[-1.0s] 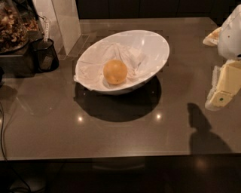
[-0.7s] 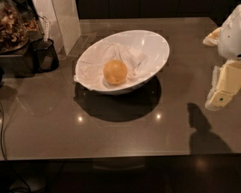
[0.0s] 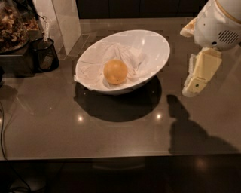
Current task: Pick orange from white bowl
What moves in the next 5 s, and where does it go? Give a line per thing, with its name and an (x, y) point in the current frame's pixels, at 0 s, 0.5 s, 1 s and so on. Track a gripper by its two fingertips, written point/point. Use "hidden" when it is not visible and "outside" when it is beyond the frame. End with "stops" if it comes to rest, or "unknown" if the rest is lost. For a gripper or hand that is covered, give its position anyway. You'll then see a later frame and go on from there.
robot gripper: (188, 93)/(181, 33) (165, 86)/(158, 30) (157, 83)/(150, 28) (145, 78)/(138, 26) (133, 74)/(127, 26) (131, 79)/(127, 33) (129, 79)/(127, 41) (124, 74)/(123, 49) (120, 76)/(119, 52) (119, 84)/(117, 58) (116, 85)/(116, 58)

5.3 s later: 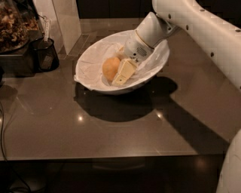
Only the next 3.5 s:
orange: (114, 69) (113, 70) (112, 70) (111, 69) (111, 69) (122, 65) (138, 59) (158, 53)
robot gripper: (115, 85)/(115, 59) (112, 84)/(112, 59) (106, 84)/(108, 60) (105, 82)/(107, 61) (105, 80)/(107, 61) (116, 76)/(116, 56) (132, 72)/(132, 48) (151, 70)/(151, 39)

